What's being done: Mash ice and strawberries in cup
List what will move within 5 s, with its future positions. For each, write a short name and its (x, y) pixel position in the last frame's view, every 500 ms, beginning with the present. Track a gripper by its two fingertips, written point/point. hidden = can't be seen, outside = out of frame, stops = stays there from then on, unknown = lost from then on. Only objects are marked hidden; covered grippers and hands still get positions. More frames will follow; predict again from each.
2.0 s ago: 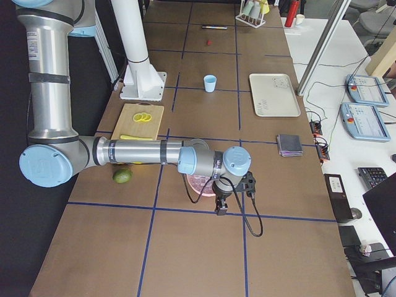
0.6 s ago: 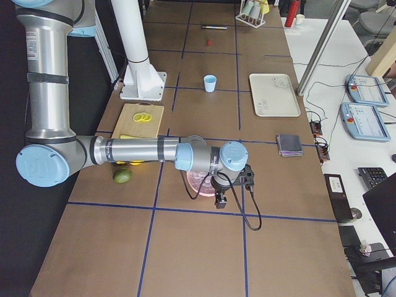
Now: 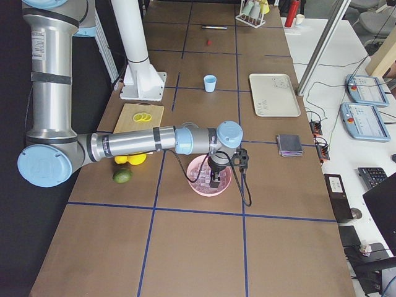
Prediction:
robot's right gripper: (212, 165)/(212, 184) (207, 159)/(203, 176) (204, 161)/(200, 176) (203, 164)/(199, 178) (203, 168)/(200, 178) (203, 167)/(202, 171) (204, 138)/(204, 142) (208, 98)/(206, 102) (212, 77)/(211, 81) (212, 74)/(211, 78) (213, 73)/(209, 79)

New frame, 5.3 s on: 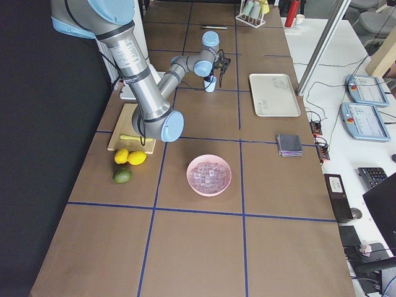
robot's right gripper: (216, 70)/(209, 81) (223, 88)/(217, 101) (222, 120)/(218, 137) (215, 148)/(214, 166) (216, 163)/(211, 179) (219, 167)/(208, 180) (219, 167)/(206, 179) (222, 174)/(208, 184) (223, 179)/(208, 187) (222, 176)/(206, 184) (221, 175)/(205, 183)

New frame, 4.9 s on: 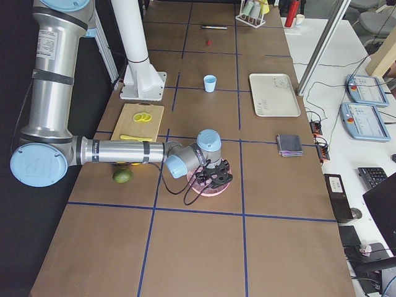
robot's right gripper: (221, 176)/(205, 183) (219, 175)/(203, 182) (214, 178)/(204, 182) (210, 178)/(206, 180) (206, 177)/(201, 179) (210, 159)/(206, 162) (213, 120)/(209, 123) (204, 84)/(202, 86) (206, 74)/(203, 76) (209, 75)/(207, 77) (212, 76)/(209, 79)

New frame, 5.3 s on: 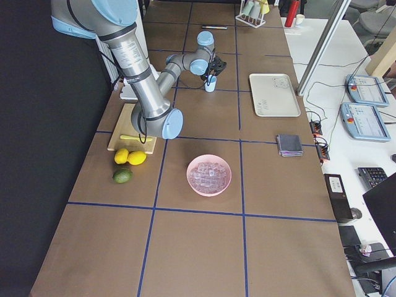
clear ice cube: (213, 173) (213, 173) (213, 173) (213, 173) (213, 173) (213, 173) (213, 173) (213, 173) (215, 154) (217, 128) hidden
robot's right gripper: (215, 73)/(207, 81) (219, 82)/(211, 94) (219, 114)/(217, 128) (214, 147)/(218, 164) (208, 159)/(214, 176) (206, 162)/(212, 178) (206, 165)/(212, 179) (208, 169)/(211, 176) (210, 163)/(212, 167) (215, 126)/(215, 130) (213, 88)/(212, 92)

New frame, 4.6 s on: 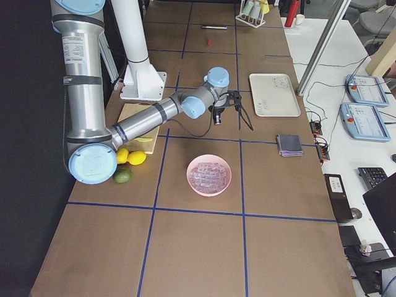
robot's left gripper: outside outside outside outside outside (216, 5)/(213, 9) (212, 23)/(210, 28) (209, 33)/(208, 39) (207, 39)/(207, 45) stops
robot's right gripper: (215, 117)/(216, 121) (213, 84)/(212, 88) (209, 76)/(208, 80) (208, 75)/(207, 78) (210, 71)/(208, 79) (221, 69)/(217, 82) (229, 91)/(225, 106) (225, 117)/(224, 133) (224, 121)/(222, 138) stops

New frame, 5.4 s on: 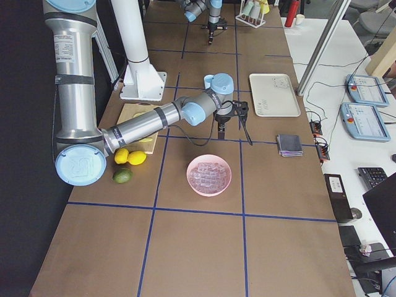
red strawberry: (209, 42) (211, 42) (213, 43) (214, 52) (214, 64) (214, 74) (213, 74) hidden hidden hidden hidden
robot's left gripper: (208, 43)/(208, 46) (209, 42)/(209, 44) (210, 42)/(211, 43) (216, 57)/(217, 58) (216, 73)/(217, 74) (212, 75)/(213, 77) (210, 73)/(213, 76) (214, 56)/(218, 59) (221, 31)/(219, 34) (222, 20)/(221, 24) (220, 22)/(219, 26)
robot's right gripper: (223, 121)/(222, 138) (223, 122)/(221, 138) (223, 124)/(221, 141) (221, 130)/(220, 146) (221, 130)/(220, 147) (221, 129)/(220, 146) (221, 128)/(220, 145) (221, 130)/(220, 148) (220, 145)/(221, 163) (220, 153)/(221, 171) (220, 152)/(222, 170)

